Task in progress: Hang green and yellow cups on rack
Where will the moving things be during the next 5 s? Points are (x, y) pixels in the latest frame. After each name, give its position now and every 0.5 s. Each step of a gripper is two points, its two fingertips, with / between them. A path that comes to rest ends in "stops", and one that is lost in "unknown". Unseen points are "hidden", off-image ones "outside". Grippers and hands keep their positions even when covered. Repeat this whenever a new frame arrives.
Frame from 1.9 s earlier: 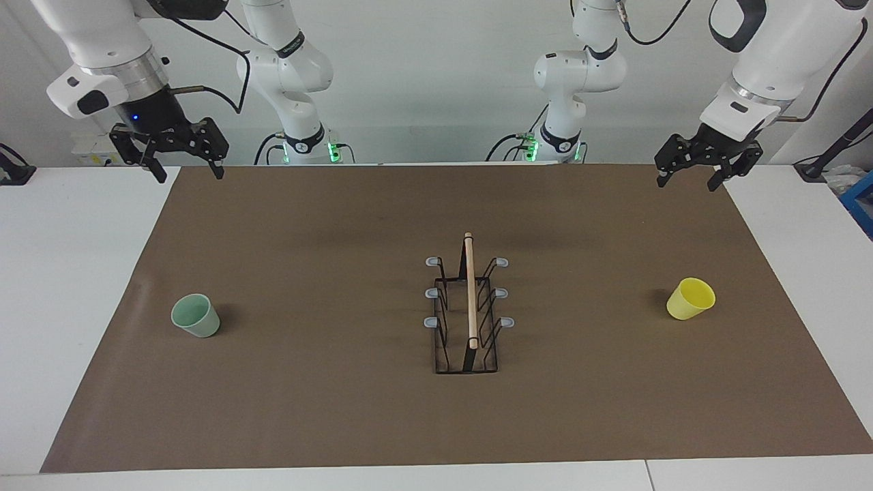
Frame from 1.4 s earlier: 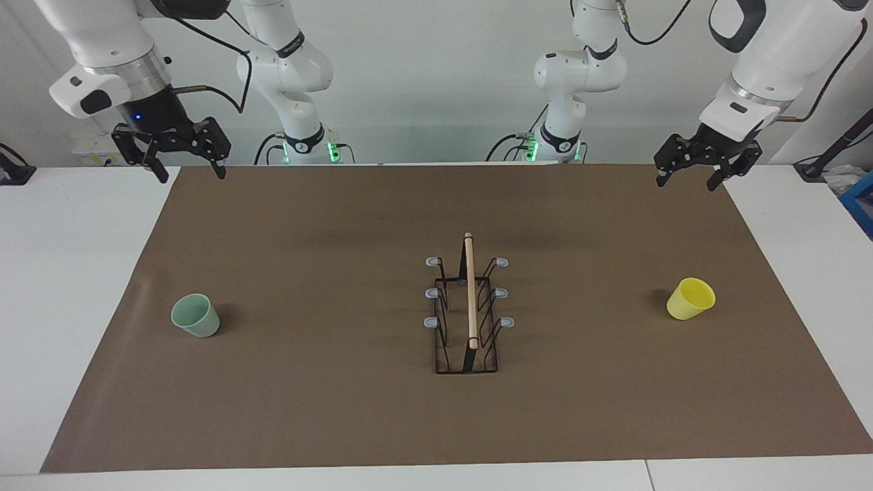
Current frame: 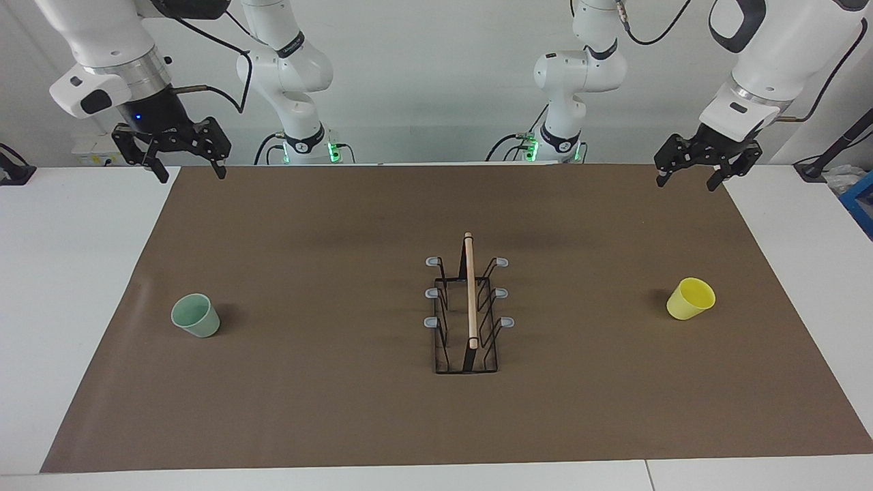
robot's left gripper: (663, 183)/(710, 186) (669, 197)/(715, 197) (693, 240)/(729, 225) (715, 274)/(737, 249) (737, 321)/(745, 289) (748, 334)/(742, 301) (754, 331)/(736, 298) (724, 321)/(703, 289) (702, 317)/(677, 286) (689, 317)/(663, 287) (681, 316)/(659, 289)
robot's right gripper: (167, 179)/(221, 175) (167, 179)/(221, 175) (171, 197)/(223, 193) (187, 227)/(238, 223) (185, 252)/(236, 240) (191, 252)/(235, 231) (200, 257)/(228, 229) (205, 287)/(223, 256) (210, 309)/(223, 277) (222, 323)/(229, 291) (224, 329)/(228, 298)

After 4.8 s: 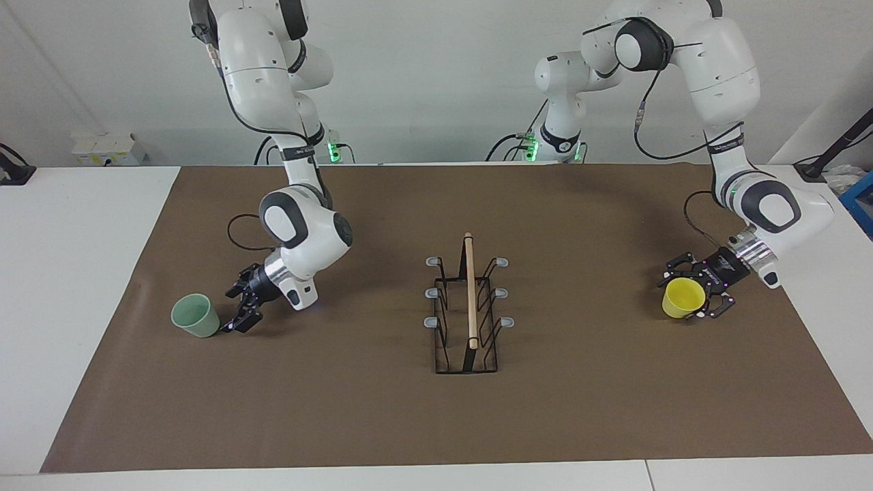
green cup: (195, 315) (195, 315) (195, 315) (193, 315) (188, 314) (188, 310) (190, 309) (211, 290) (263, 267) (309, 249) (346, 231)
yellow cup: (683, 297) (680, 292) (695, 292) (695, 288) (671, 271) (623, 255) (564, 256) (546, 265) (529, 268) (513, 266) (500, 262)
robot's left gripper: (686, 318)/(661, 288) (682, 315)/(663, 295) (703, 318)/(681, 298) (704, 315)/(682, 296) (679, 295)/(664, 280) (617, 274)/(619, 271) (563, 271)/(576, 272) (546, 283)/(563, 285) (526, 282)/(544, 285) (508, 278)/(527, 282) (495, 273)/(513, 276)
robot's right gripper: (224, 329)/(228, 298) (219, 329)/(222, 298) (203, 332)/(206, 301) (197, 335)/(199, 304) (189, 336)/(191, 307) (188, 334)/(189, 313) (191, 333)/(194, 312) (206, 313)/(215, 292) (261, 284)/(276, 264) (305, 269)/(323, 248) (345, 252)/(367, 230)

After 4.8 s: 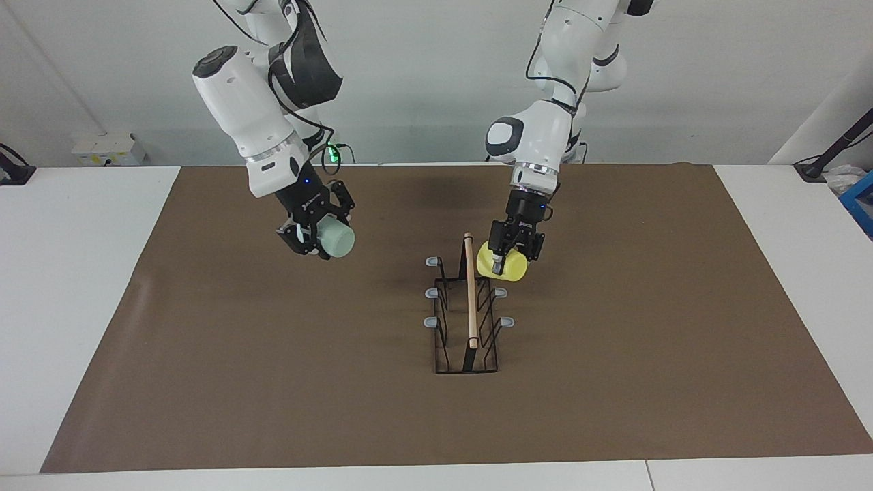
green cup: (331, 237) (371, 219) (382, 208) (404, 206) (422, 221) (433, 236) (439, 246) (439, 255) (435, 266) (433, 274) (434, 276)
robot's left gripper: (499, 275)/(517, 278) (493, 272)/(510, 274) (488, 266)/(514, 271) (498, 274)/(521, 278) (546, 289)/(568, 293) (599, 285)/(633, 291) (649, 242)/(698, 246) (651, 198)/(701, 203) (644, 179)/(692, 184) stops
robot's right gripper: (327, 259)/(349, 237) (369, 245)/(393, 221) (383, 236)/(405, 208) (410, 227)/(431, 200) (424, 242)/(444, 217) (438, 257)/(457, 234) (441, 265)/(458, 242) (442, 276)/(458, 253) (440, 278)/(458, 253) (432, 282)/(456, 249) (425, 286)/(450, 255)

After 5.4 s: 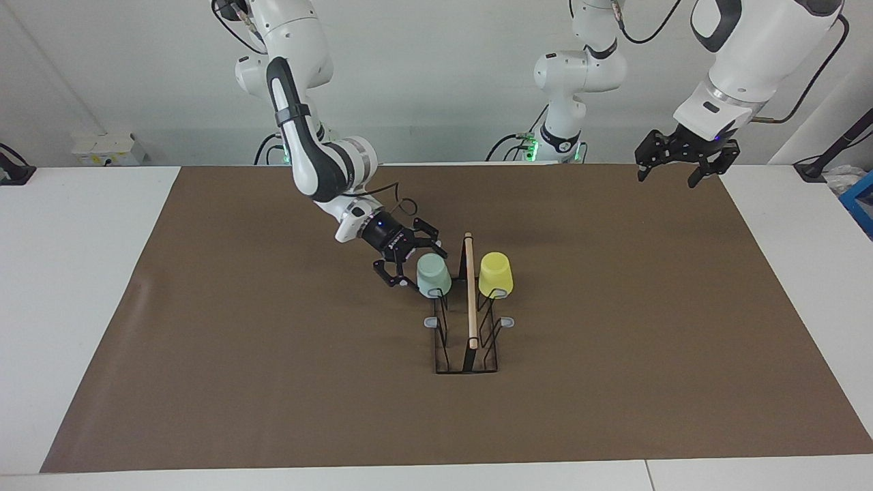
robot's right gripper: (421, 288)/(447, 258) (421, 286)/(449, 255) (406, 285)/(436, 254) (372, 296)/(400, 268) (332, 302)/(358, 278) (322, 297)/(348, 266) (284, 278)/(316, 242) (251, 242)/(290, 215) (221, 212)/(264, 196) (192, 188)/(239, 176) (177, 167)/(227, 160)

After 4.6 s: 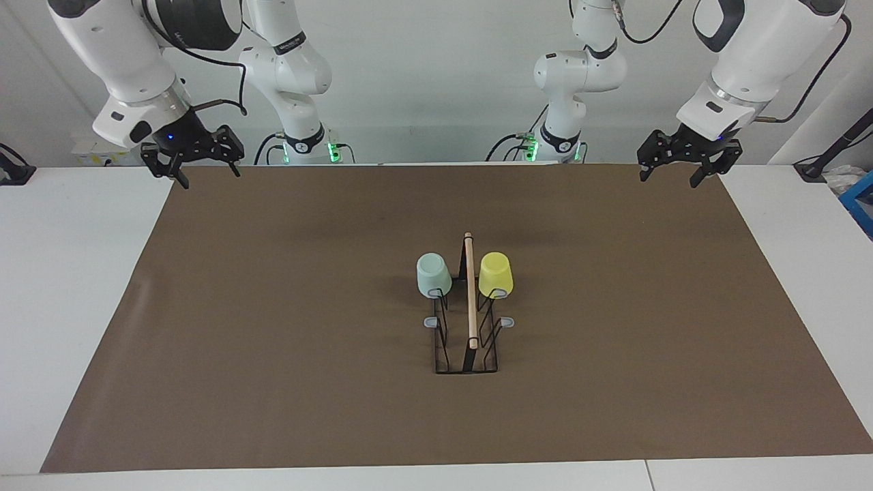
robot's right gripper: (189, 184)/(236, 173) (177, 164)/(226, 158) (179, 154)/(230, 149) (178, 162)/(227, 159) (194, 163)/(241, 165) (188, 184)/(237, 184) (177, 186)/(228, 184) (175, 188)/(226, 186) stops

